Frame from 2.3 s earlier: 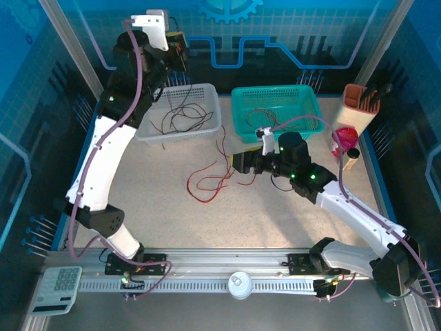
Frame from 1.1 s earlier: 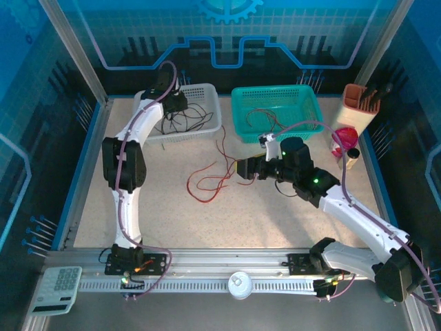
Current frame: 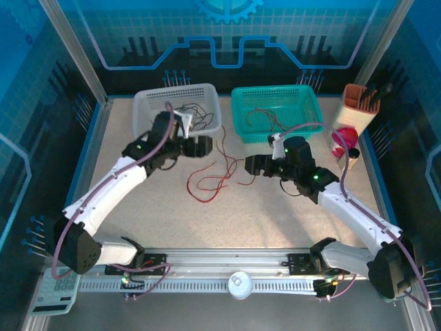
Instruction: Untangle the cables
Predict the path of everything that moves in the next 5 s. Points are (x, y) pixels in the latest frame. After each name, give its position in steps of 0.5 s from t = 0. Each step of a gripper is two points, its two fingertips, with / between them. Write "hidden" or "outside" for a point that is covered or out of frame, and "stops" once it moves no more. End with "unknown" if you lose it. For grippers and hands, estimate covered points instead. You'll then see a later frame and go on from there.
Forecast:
red cable: (218, 168) (218, 168) (217, 168) (217, 169) (218, 165) (219, 162) (222, 157) (230, 146) (240, 137) (244, 134) (248, 132)
robot's left gripper: (190, 141)/(210, 143) (206, 163)/(225, 173) (216, 163)/(232, 178) (215, 169)/(230, 184) (213, 172)/(229, 187) (222, 174)/(222, 174) (226, 152)/(226, 152) (231, 136)/(232, 136) (238, 123)/(238, 124) (242, 118)/(242, 119) (244, 124)/(244, 124)
robot's right gripper: (246, 161)/(261, 161) (270, 151)/(285, 154) (276, 151)/(290, 155) (275, 153)/(288, 158) (274, 153)/(287, 158) (274, 154)/(286, 158) (258, 157)/(271, 160) (251, 155)/(263, 156) (250, 150)/(262, 148) (247, 139)/(260, 134) (251, 118)/(252, 118)

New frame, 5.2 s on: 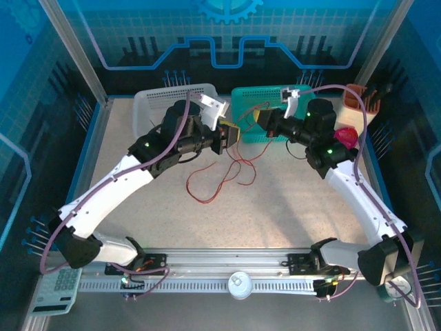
red cable: (249, 131) (253, 112) (252, 100) (255, 102) (258, 105) (257, 112) stops
robot's left gripper: (235, 128)/(239, 130) (206, 119)/(229, 126) (193, 122)/(216, 126) (189, 125)/(212, 128) (189, 127)/(211, 130) (189, 127)/(212, 130) (187, 132)/(210, 134) (186, 155)/(210, 155) (203, 160)/(218, 164) (204, 160)/(214, 164) (207, 162)/(216, 165)
robot's right gripper: (255, 112)/(255, 112) (260, 87)/(260, 87) (265, 82)/(266, 82) (276, 74)/(276, 74) (275, 92)/(276, 92) (272, 107)/(285, 109) (272, 98)/(286, 101) (248, 144)/(262, 144) (254, 159)/(268, 160) stops

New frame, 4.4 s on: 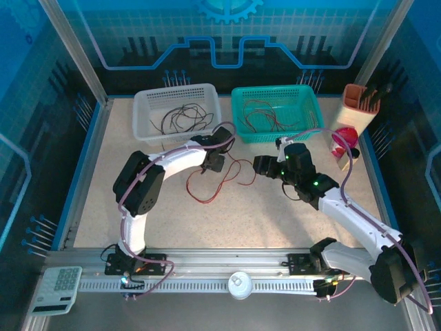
red cable: (214, 175) (214, 175) (214, 175) (216, 169) (220, 159) (221, 151) (225, 139) (233, 124) (233, 124) (245, 117) (258, 106)
red cable: (225, 181) (225, 181) (225, 181) (226, 180) (227, 179) (231, 178) (234, 175) (230, 182) (223, 195) (223, 182) (228, 168)
robot's left gripper: (205, 161)/(215, 165) (207, 162)/(216, 165) (212, 164)/(213, 164) (214, 156)/(214, 156) (218, 128)/(218, 128) (223, 117)/(223, 117) (230, 93)/(230, 93) (232, 72)/(232, 72) (222, 79)/(222, 79) (210, 111)/(210, 111) (200, 121)/(211, 120)
robot's right gripper: (256, 160)/(270, 161) (256, 160)/(270, 161) (256, 160)/(270, 161) (256, 160)/(270, 161) (254, 157)/(268, 157) (244, 159)/(258, 157) (232, 154)/(246, 150) (217, 146)/(232, 141) (226, 137)/(227, 137) (235, 114)/(236, 114) (250, 91)/(250, 91)

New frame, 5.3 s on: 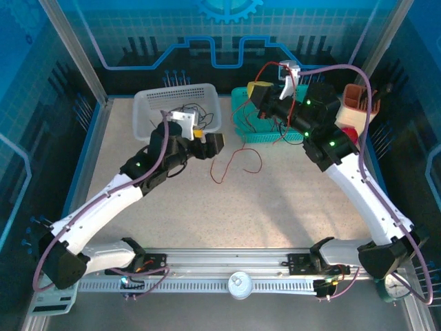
red cable: (263, 97) (269, 91) (277, 93) (285, 94) (284, 96) (273, 98) (268, 92) (272, 96) (269, 108) (266, 116) (265, 117)
red cable: (236, 164) (235, 159) (229, 152) (223, 145) (215, 138) (205, 133) stops
robot's left gripper: (202, 133)/(221, 135) (212, 147)/(230, 153) (225, 155)/(236, 160) (233, 150)/(233, 150) (199, 129)/(200, 129) (195, 124)/(195, 124) stops
robot's right gripper: (250, 86)/(250, 85) (252, 78)/(253, 78) (255, 78)/(255, 78) (261, 78)/(262, 78) (287, 78)/(287, 78) (260, 80)/(260, 80) (271, 64)/(271, 64) (288, 76)/(289, 76) (280, 103)/(281, 103) (281, 118)/(282, 118) (277, 111)/(292, 110)

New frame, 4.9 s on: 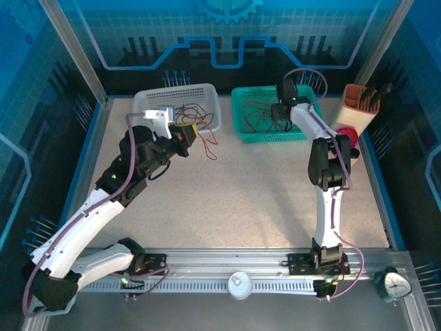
red cable: (203, 134) (204, 134) (209, 132) (214, 134) (217, 134) (218, 134) (225, 119) (247, 107) (267, 100) (269, 109) (272, 118)
robot's left gripper: (194, 125)/(195, 125) (195, 124)/(195, 124) (200, 122)/(200, 122) (206, 127)/(206, 127) (211, 127)/(211, 127) (212, 127)/(212, 127) (196, 131)/(218, 136) (187, 131)/(210, 135) stops
robot's right gripper: (278, 115)/(292, 114) (271, 97)/(286, 98) (248, 111)/(263, 111) (231, 122)/(243, 112) (215, 128)/(223, 119) (217, 123)/(217, 123) (233, 106)/(233, 105) (259, 89)/(260, 89) (269, 75)/(270, 75) (268, 84)/(269, 84) (266, 103)/(267, 103)

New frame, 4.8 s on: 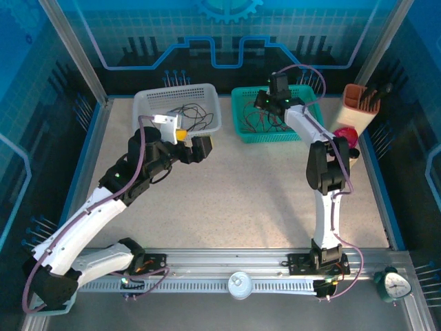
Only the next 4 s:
red cable: (267, 117) (280, 118) stops
robot's left gripper: (187, 133)/(210, 137) (187, 133)/(210, 137) (187, 133)/(210, 137) (185, 133)/(209, 136) (160, 139)/(187, 138) (143, 142)/(171, 141) (133, 151)/(159, 148) (137, 153)/(161, 151) (142, 153)/(165, 152)
robot's right gripper: (260, 100)/(261, 100) (288, 111)/(289, 111) (282, 110)/(294, 117) (279, 85)/(299, 96) (262, 116)/(286, 118) (289, 147)/(316, 149) (298, 157)/(324, 159) (287, 157)/(311, 155) (285, 152)/(309, 149)

